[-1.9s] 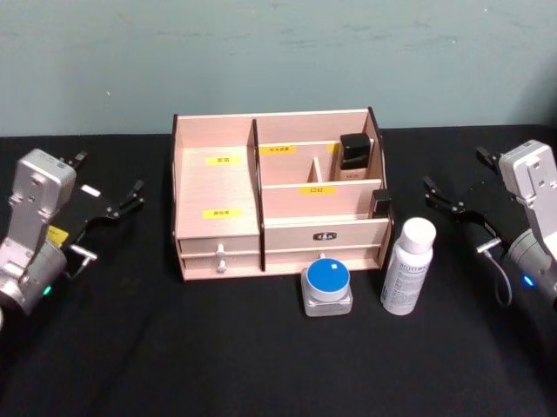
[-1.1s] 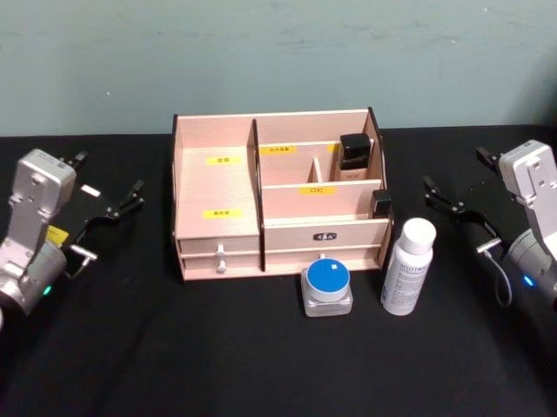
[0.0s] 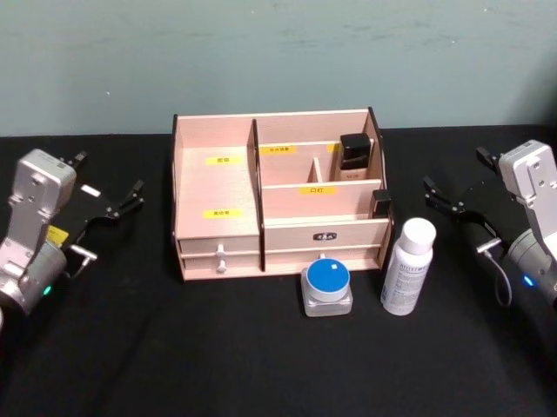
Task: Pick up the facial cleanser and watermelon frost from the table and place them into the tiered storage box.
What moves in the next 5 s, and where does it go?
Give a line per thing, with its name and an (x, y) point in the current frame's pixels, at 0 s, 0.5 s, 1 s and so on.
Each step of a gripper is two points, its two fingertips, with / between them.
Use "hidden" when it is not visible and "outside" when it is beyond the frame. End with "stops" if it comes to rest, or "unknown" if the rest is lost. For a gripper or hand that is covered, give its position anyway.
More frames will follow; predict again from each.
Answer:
robot's right gripper: (430, 181)/(480, 153) (434, 182)/(485, 153) (459, 183)/(513, 150) (460, 229)/(513, 189) (440, 269)/(487, 226) (428, 284)/(471, 245) (415, 271)/(456, 237) (400, 269)/(439, 235) (391, 267)/(430, 233) (389, 266)/(428, 231) (394, 261)/(423, 235)

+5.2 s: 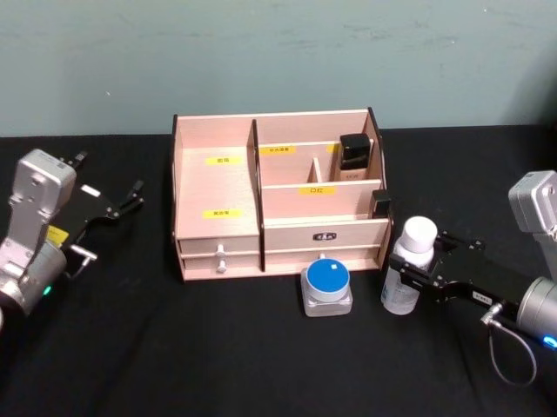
white bottle: (409, 266) (409, 262) (369, 214) (328, 167) (311, 130) (301, 126) (295, 132) (294, 141) (294, 150) (291, 155) (288, 155)
robot's right gripper: (396, 258)/(420, 238) (396, 253)/(420, 232) (367, 213)/(391, 189) (310, 157)/(335, 133) (295, 119)/(321, 98) (281, 118)/(305, 98) (279, 125)/(303, 104) (281, 133)/(304, 113) (280, 144)/(303, 124) (277, 149)/(300, 129) (275, 150)/(303, 126)

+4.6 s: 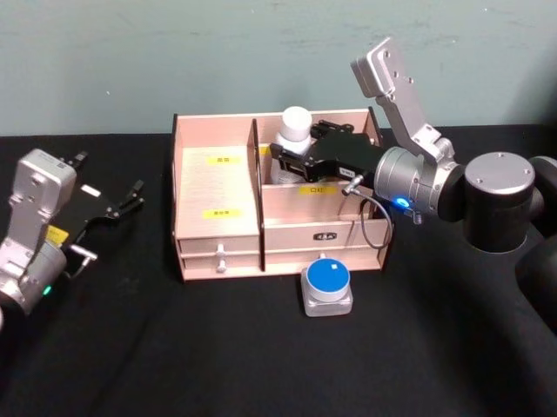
robot's right gripper: (277, 149)/(300, 129) (273, 152)/(305, 125) (277, 138)/(317, 105) (313, 176)/(354, 137) (348, 275)/(388, 231) (346, 314)/(386, 272) (332, 313)/(371, 273) (321, 308)/(359, 268) (316, 301)/(354, 262) (309, 296)/(347, 257) (308, 298)/(345, 259)

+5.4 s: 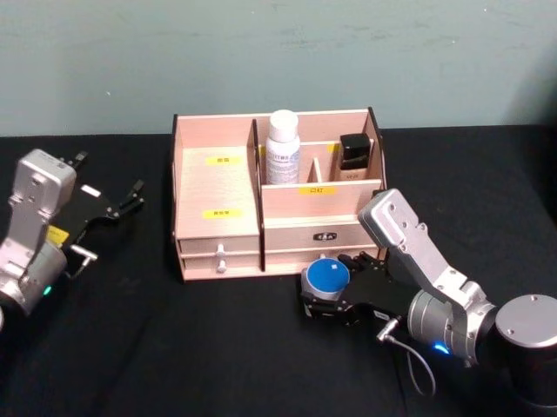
clear jar with blue lid: (326, 288) (324, 289) (316, 286) (279, 259) (242, 233) (228, 210) (229, 189) (224, 186) (225, 189) stops
robot's right gripper: (309, 297)/(343, 261) (312, 292)/(339, 264) (309, 294)/(337, 266) (283, 284)/(311, 251) (228, 238)/(258, 203) (205, 214)/(236, 183) (216, 188)/(247, 160) (208, 187)/(239, 160) (211, 191)/(241, 164) (211, 191)/(241, 165) (207, 194)/(248, 158)

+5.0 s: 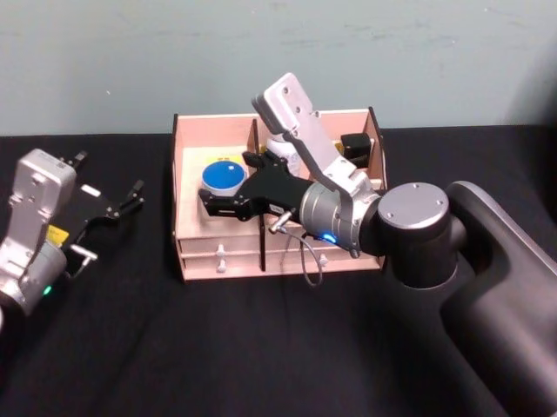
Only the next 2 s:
robot's right gripper: (207, 194)/(248, 158) (229, 133)/(280, 92) (351, 91)/(416, 59) (408, 137)/(470, 114) (407, 173)/(466, 151)

